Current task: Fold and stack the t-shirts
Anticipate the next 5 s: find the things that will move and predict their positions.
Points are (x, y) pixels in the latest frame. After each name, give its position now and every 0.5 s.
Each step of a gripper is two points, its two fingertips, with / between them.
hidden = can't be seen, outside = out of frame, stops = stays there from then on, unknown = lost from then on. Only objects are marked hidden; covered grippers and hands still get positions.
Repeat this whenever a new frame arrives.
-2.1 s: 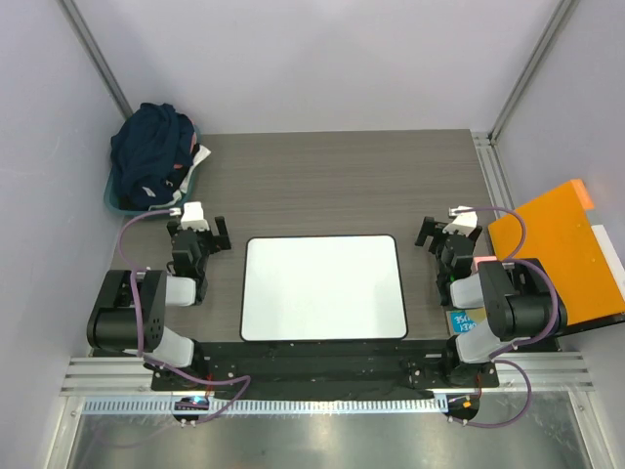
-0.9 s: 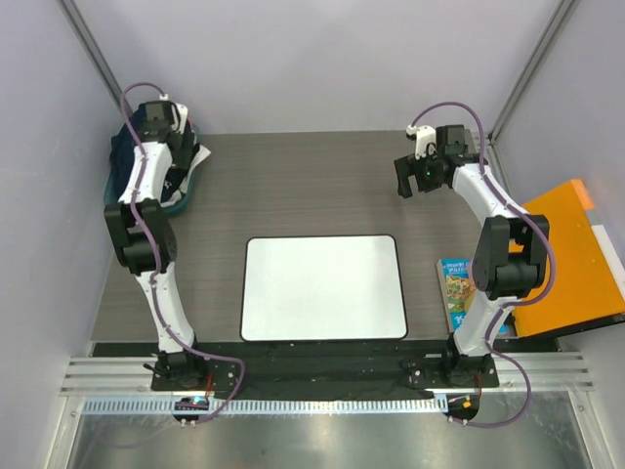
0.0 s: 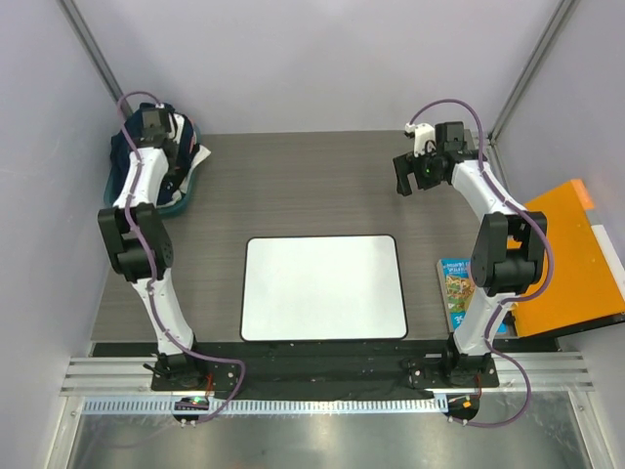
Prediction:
navy blue t-shirt: (152, 154) (264, 156) (355, 226) (363, 233) stops
robot's left gripper: (160, 171)/(160, 171) (270, 107)/(272, 108) (281, 134)/(304, 151) (263, 175)/(282, 197) (250, 167)/(271, 188) (250, 171)/(271, 192) (254, 173)/(274, 194) (225, 166)/(252, 181) (213, 163)/(243, 176) (211, 167)/(241, 180) (207, 170)/(237, 182)
robot's right gripper: (399, 191)/(425, 180) (400, 181)/(428, 170) (403, 156)/(434, 142) (359, 241)/(368, 215) (340, 268)/(345, 243) (349, 246)/(349, 246) (355, 165)/(364, 144) (316, 233)/(327, 211) (296, 246)/(310, 226) (289, 233)/(303, 215) (279, 234)/(292, 216)

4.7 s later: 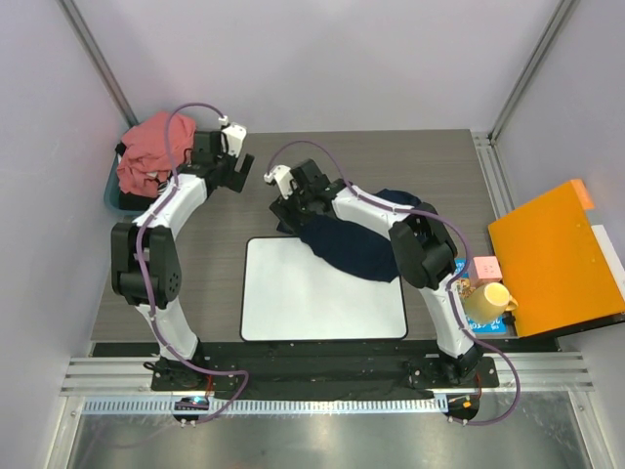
navy blue t-shirt: (363, 233) (363, 233) (366, 225) (375, 205) (369, 178) (345, 167) (345, 165) (377, 170) (387, 171) (385, 173) (373, 174)
robot's left gripper: (210, 167)/(240, 180) (207, 171)/(237, 183) (205, 171)/(235, 182) (221, 175)/(247, 188) (275, 161)/(292, 177) (295, 177)/(308, 193) (298, 183)/(300, 185) (308, 183)/(319, 201) (325, 193)/(333, 216) (330, 208)/(330, 208) (271, 149)/(271, 149)
robot's right gripper: (286, 228)/(300, 210) (276, 234)/(288, 216) (285, 226)/(286, 225) (302, 172)/(302, 172) (353, 55)/(353, 55) (331, 27)/(331, 26) (373, 46)/(373, 46) (404, 52)/(405, 52) (401, 62)/(401, 61) (406, 62)/(406, 62) (452, 82)/(452, 82)

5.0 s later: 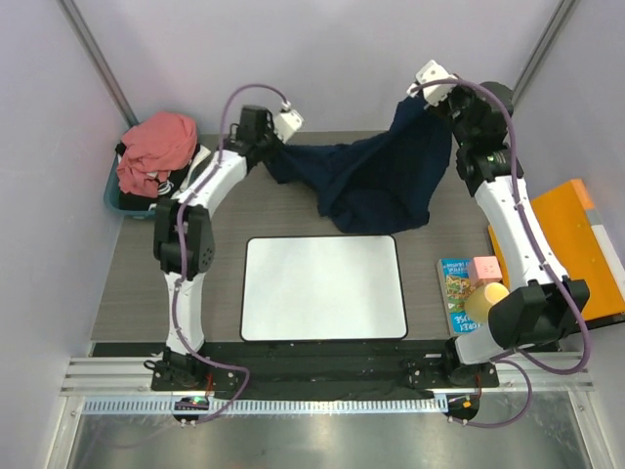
navy blue t-shirt: (374, 174) (332, 165) (338, 172) (344, 179) (350, 186) (350, 186) (350, 186) (350, 185) (339, 143) (340, 161) (344, 189)
robot's left gripper: (271, 149)/(271, 149) (231, 124)/(236, 129) (259, 175)/(273, 202) (270, 186)/(282, 211) (270, 197)/(281, 222) (274, 204)/(287, 225) (282, 203)/(288, 212) (271, 190)/(271, 191) (235, 57)/(235, 57) (218, 86)/(218, 86) (190, 50)/(191, 50)
robot's right gripper: (452, 82)/(452, 82) (451, 91)/(452, 90) (437, 105)/(438, 105) (431, 109)/(431, 109) (430, 108)/(431, 108) (429, 108)/(429, 108) (429, 108)/(429, 108) (432, 105)/(432, 105) (446, 46)/(447, 46) (459, 45)/(459, 45) (497, 15)/(498, 15)

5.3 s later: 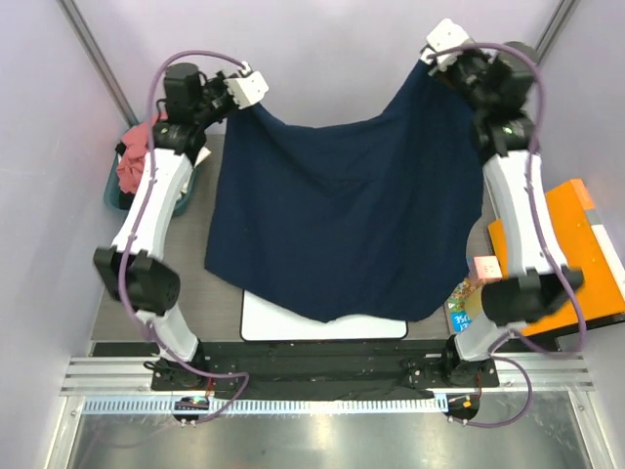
navy blue t-shirt: (347, 207) (351, 79) (375, 127) (355, 200) (340, 217) (337, 197) (351, 129) (340, 124) (312, 163) (331, 85) (345, 122)
robot's left gripper: (233, 87)/(234, 87) (209, 11)/(210, 12) (222, 133)/(222, 133) (233, 226)/(233, 226) (223, 246)/(223, 247) (220, 197)/(220, 197) (212, 63)/(212, 63) (226, 125)/(226, 125) (205, 82)/(206, 83) outside (174, 76)/(175, 76)
robot's right gripper: (444, 41)/(444, 41) outside (443, 127)/(444, 127) (425, 221)/(425, 221) (426, 225)/(426, 225) (422, 169)/(422, 168) outside (429, 94)/(430, 94) (420, 80)/(420, 79) outside (418, 136)/(418, 136)

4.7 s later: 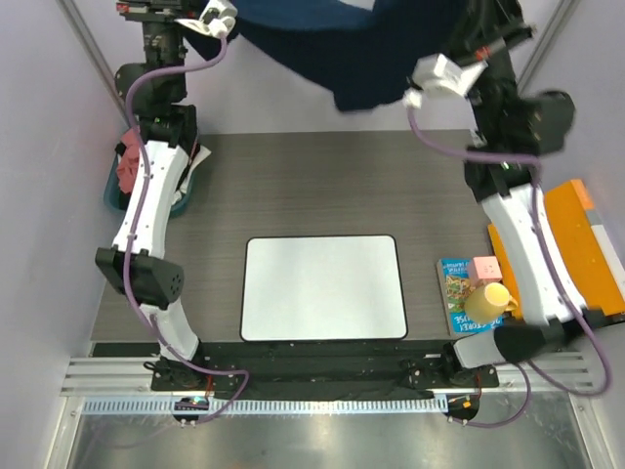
navy blue t-shirt: (347, 41) (344, 169) (337, 185) (331, 201) (328, 215) (327, 213) (327, 209) stops
robot's left gripper: outside (217, 165)/(218, 165) (197, 221)/(197, 221) (199, 244)/(199, 244) (202, 272)/(202, 272) (204, 254)/(204, 254) (208, 243)/(208, 243) (212, 223)/(210, 226) (214, 206)/(206, 227) (214, 217)/(205, 238) (219, 240)/(209, 260)
robot's right gripper: outside (402, 207)/(402, 206) (408, 239)/(408, 239) (409, 258)/(409, 258) (419, 299)/(419, 299) (415, 239)/(415, 238) (411, 206)/(411, 206) (409, 196)/(409, 195) (412, 196)/(422, 172) (417, 242)/(418, 222) (415, 274)/(415, 253)

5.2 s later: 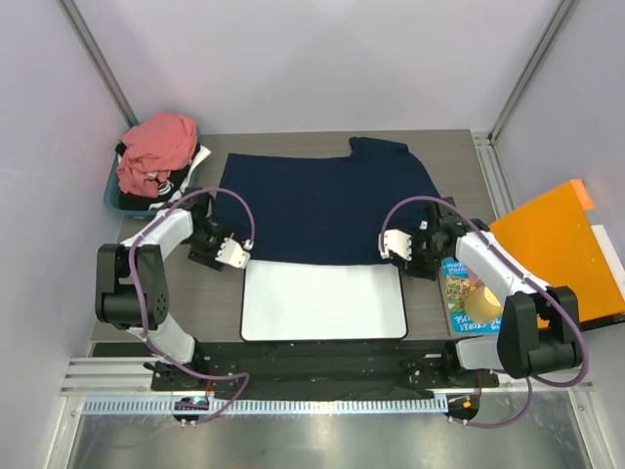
navy blue t-shirt: (327, 206) (327, 206) (327, 206) (328, 201) (328, 202) (334, 184) (332, 140) (341, 112) (331, 204) (327, 217) (324, 228)
robot's left gripper: (219, 242)/(210, 261) (220, 248)/(214, 262) (218, 253)/(218, 253) (219, 245)/(219, 245) (217, 247)/(217, 247) (225, 176)/(225, 177) (240, 89)/(240, 89) (220, 79)/(220, 79) (213, 248)/(213, 249) (206, 254)/(206, 255) (204, 247)/(193, 262)
robot's right gripper: (413, 276)/(413, 255) (411, 273)/(413, 253) (414, 263)/(414, 263) (420, 237)/(420, 237) (421, 240)/(421, 240) (424, 166)/(424, 166) (425, 77)/(425, 77) (455, 98)/(455, 98) (420, 250)/(420, 250) (423, 274)/(423, 274) (432, 289)/(424, 264)

